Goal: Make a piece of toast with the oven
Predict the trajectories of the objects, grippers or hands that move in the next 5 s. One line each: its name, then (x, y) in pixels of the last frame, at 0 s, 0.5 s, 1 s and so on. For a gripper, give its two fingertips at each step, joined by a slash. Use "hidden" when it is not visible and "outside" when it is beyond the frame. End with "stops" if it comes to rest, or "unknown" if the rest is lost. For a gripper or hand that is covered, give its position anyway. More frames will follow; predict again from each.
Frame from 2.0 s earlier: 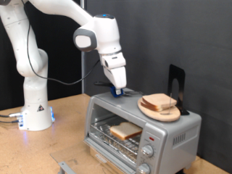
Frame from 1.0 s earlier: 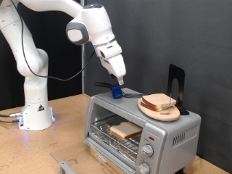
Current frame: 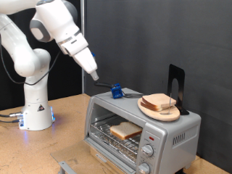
gripper: (95, 80)/(89, 74) (83, 81)/(77, 75) (83, 77)/(81, 68) (75, 78)/(79, 64) (67, 81)/(76, 61) (44, 91)/(56, 70) (36, 95)/(48, 74) (22, 103)/(35, 83) (15, 130)/(29, 108) (14, 129)/(25, 106) (10, 152)/(22, 128)

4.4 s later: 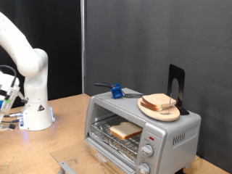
glass oven door with grey handle: (90, 163) (90, 163) (90, 163) (90, 163) (90, 163) (90, 162) (93, 155) (98, 145) (105, 137) (111, 133) (113, 132)
gripper: (15, 127)/(27, 104) (10, 146)/(21, 122) (13, 170)/(26, 147) (30, 169)/(42, 149) (47, 163)/(58, 144) (56, 157)/(66, 139) (59, 142)/(66, 123) (67, 126)/(73, 106) (81, 116)/(88, 97) (84, 116)/(92, 97) (76, 118)/(85, 99)

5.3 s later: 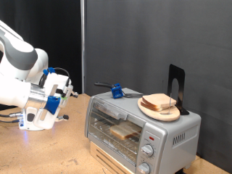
gripper: (68, 117)/(77, 99) (74, 117)/(81, 96) (83, 125)/(92, 103) (86, 132)/(91, 106) (93, 141)/(99, 114) (104, 151)/(106, 121) outside/(125, 155) outside/(120, 156) outside/(132, 160) outside/(138, 159) outside/(143, 156)

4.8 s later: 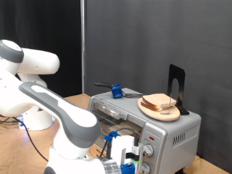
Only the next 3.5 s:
gripper: outside/(142, 156) outside/(143, 156) (142, 173)/(144, 161) (143, 171)/(143, 168) (143, 170)/(143, 167) (143, 170)/(142, 167) (140, 173)/(139, 163) outside/(129, 152)

